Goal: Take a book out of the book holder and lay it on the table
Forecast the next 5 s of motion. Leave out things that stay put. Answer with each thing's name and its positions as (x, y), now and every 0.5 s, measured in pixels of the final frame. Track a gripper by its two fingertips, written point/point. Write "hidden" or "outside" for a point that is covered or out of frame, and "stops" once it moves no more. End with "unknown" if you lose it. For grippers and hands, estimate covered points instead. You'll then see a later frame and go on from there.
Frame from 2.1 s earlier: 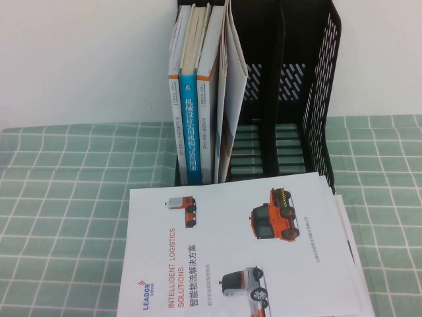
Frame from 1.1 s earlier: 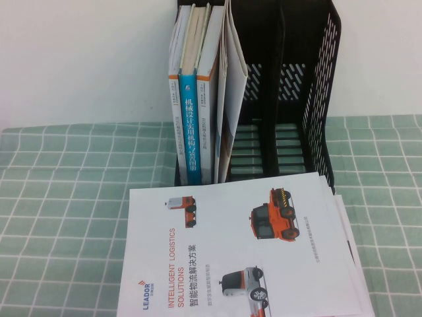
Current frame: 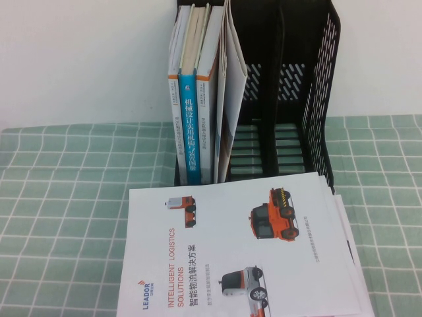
robot's left gripper: outside outside outside outside outside outside (4, 211)/(4, 211) (143, 146)/(143, 146) (236, 106)/(236, 106) (214, 108)/(214, 108) (246, 109)/(246, 109)
robot's right gripper: outside outside outside outside outside outside outside outside (337, 170)/(337, 170) (260, 183)/(268, 173) (245, 185)/(264, 165)

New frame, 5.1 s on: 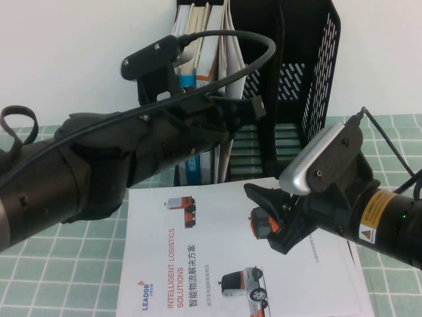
AgileX booklet with desert cover: (232, 92) (230, 92) (228, 91) (243, 75) (265, 56) (253, 143) (241, 230) (240, 247) stops
robot's left gripper: (246, 108)/(246, 108) (218, 105)/(218, 105) (219, 106)/(219, 106) (227, 105)/(227, 105) (252, 12)/(252, 12) (171, 37)/(171, 37) (181, 151)/(181, 151) (208, 181)/(208, 181) (167, 137)/(167, 137) (200, 261)/(200, 261) (199, 300)/(199, 300)
robot's right gripper: (245, 185)/(265, 166) (237, 158)/(258, 142) (209, 142)/(229, 129) (229, 125)/(231, 124) (291, 10)/(293, 9) (351, 104)/(352, 102) (249, 240)/(249, 238) (209, 302)/(209, 301) (223, 316)/(221, 280) (277, 312)/(277, 308) outside

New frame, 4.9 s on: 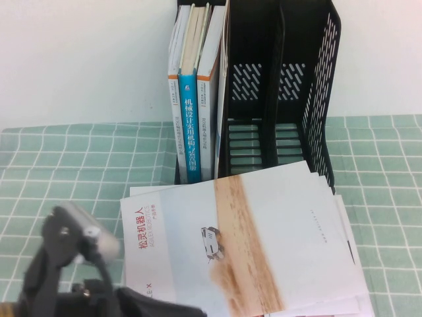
robot's left gripper: outside (177, 243)/(177, 243) (170, 226)/(170, 226) (170, 227)/(170, 227) (67, 192)/(67, 192) outside outside (3, 304)/(4, 304) outside stops

